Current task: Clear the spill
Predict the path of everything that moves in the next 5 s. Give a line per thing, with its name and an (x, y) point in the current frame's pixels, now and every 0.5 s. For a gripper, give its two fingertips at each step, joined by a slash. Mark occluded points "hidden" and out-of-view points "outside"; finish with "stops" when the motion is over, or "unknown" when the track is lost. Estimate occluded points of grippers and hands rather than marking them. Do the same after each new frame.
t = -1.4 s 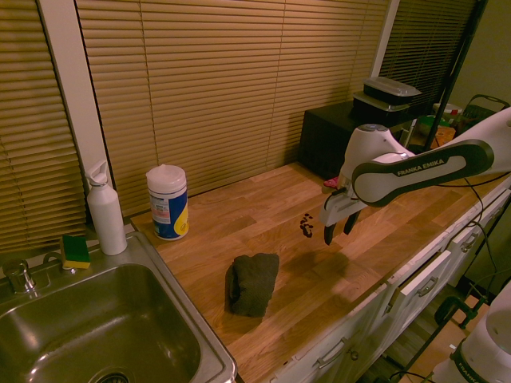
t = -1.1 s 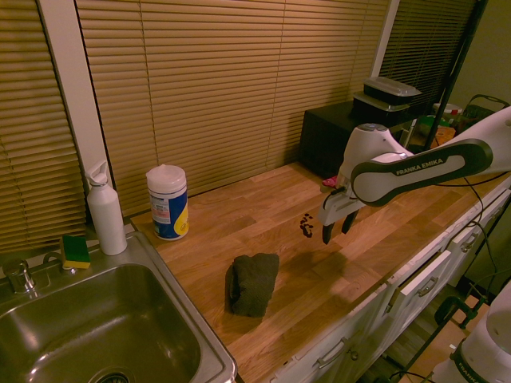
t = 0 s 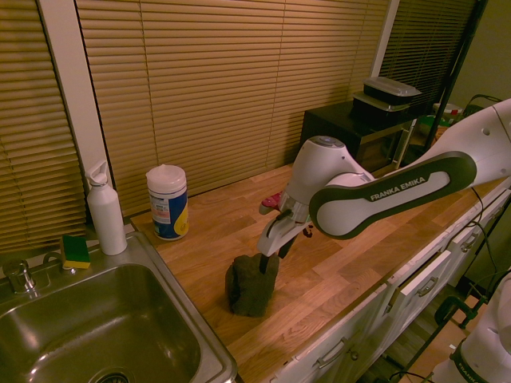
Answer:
dark gray cloth: (254, 284) (254, 283) (253, 283) (253, 281) (255, 277) (261, 259) (283, 241) (299, 229) (312, 219) (313, 218) (299, 233)
gripper: (284, 254)/(266, 268) (271, 267)/(250, 279) (268, 271)/(245, 282) (266, 272)/(250, 281) (264, 271)/(256, 276) (271, 255)/(263, 260) (294, 236)/(289, 238) (309, 225)/(304, 227) (322, 214)/(318, 215) (323, 213)/(318, 214) (308, 226)/(304, 228)

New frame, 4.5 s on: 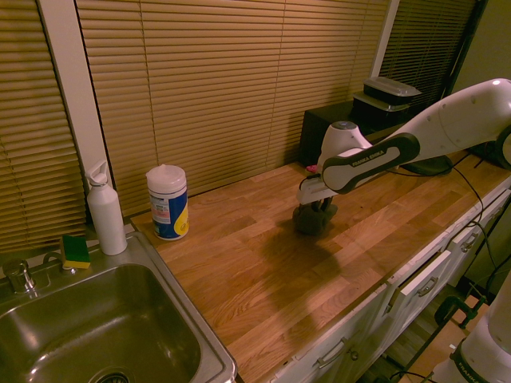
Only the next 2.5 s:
dark gray cloth: (314, 217) (300, 232) (280, 248) (260, 262) stops
gripper: (323, 213)/(318, 214) (310, 224)/(305, 226) (287, 241)/(283, 244) (268, 252)/(263, 256) (269, 253)/(264, 256) (278, 238)/(265, 246)

